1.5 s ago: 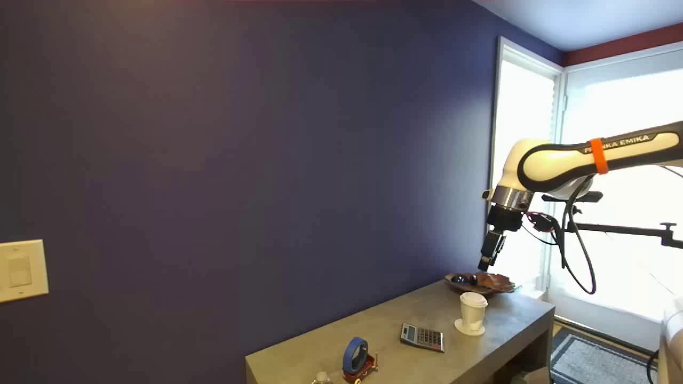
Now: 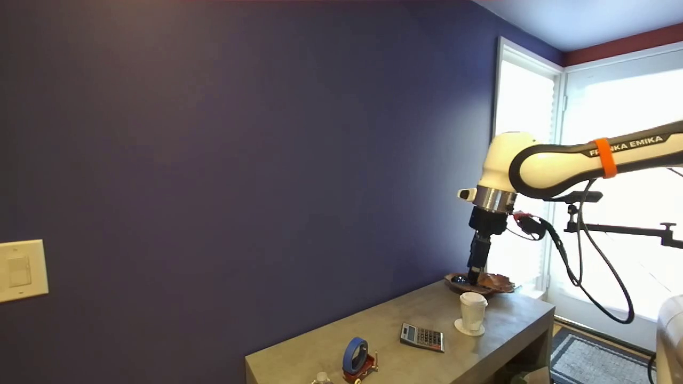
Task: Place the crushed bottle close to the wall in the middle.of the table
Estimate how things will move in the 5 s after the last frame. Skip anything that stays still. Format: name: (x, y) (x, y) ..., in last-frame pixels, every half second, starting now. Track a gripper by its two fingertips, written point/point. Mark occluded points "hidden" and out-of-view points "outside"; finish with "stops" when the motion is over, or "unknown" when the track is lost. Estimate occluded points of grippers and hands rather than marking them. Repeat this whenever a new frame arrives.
crushed clear plastic bottle: (321, 382) (321, 382) (321, 382) (321, 382) (321, 382) (321, 382) (321, 382) (321, 382) (321, 382) (320, 379) (315, 365)
gripper: (471, 267)/(471, 279) (425, 275)/(436, 297) (379, 288)/(390, 310) (360, 308)/(367, 330) (358, 307)/(365, 329) (347, 325)/(353, 347) (331, 342)/(337, 364) (328, 349)/(332, 369) (324, 358)/(327, 378) (320, 364)/(323, 383) (318, 372)/(319, 381)

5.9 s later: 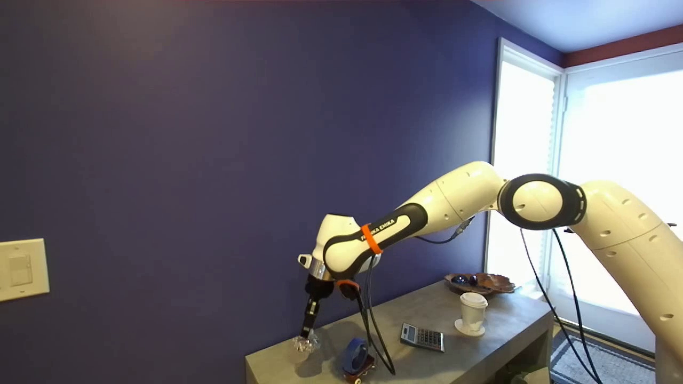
crushed clear plastic bottle: (306, 341) (323, 291) (356, 289) (383, 292) (384, 286) (385, 280) (394, 280) (403, 288) (405, 299) stops
gripper: (306, 331)/(305, 337) (323, 281)/(320, 285) (357, 279)/(352, 283) (384, 282)/(379, 286) (388, 283)/(383, 287) (386, 271)/(380, 274) (396, 269)/(390, 271) (405, 281)/(398, 283) (408, 293)/(402, 294) (405, 295)/(397, 296) (415, 281)/(398, 287)

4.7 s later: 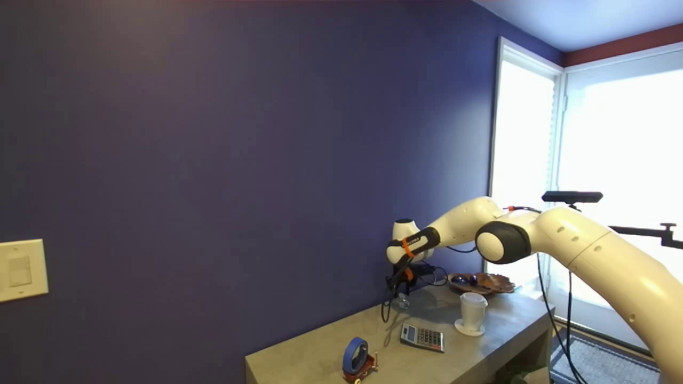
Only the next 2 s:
gripper: (408, 294)/(397, 297) (419, 273)/(401, 280) (431, 259)/(417, 268) (456, 264)/(443, 273) (482, 280)/(473, 290)

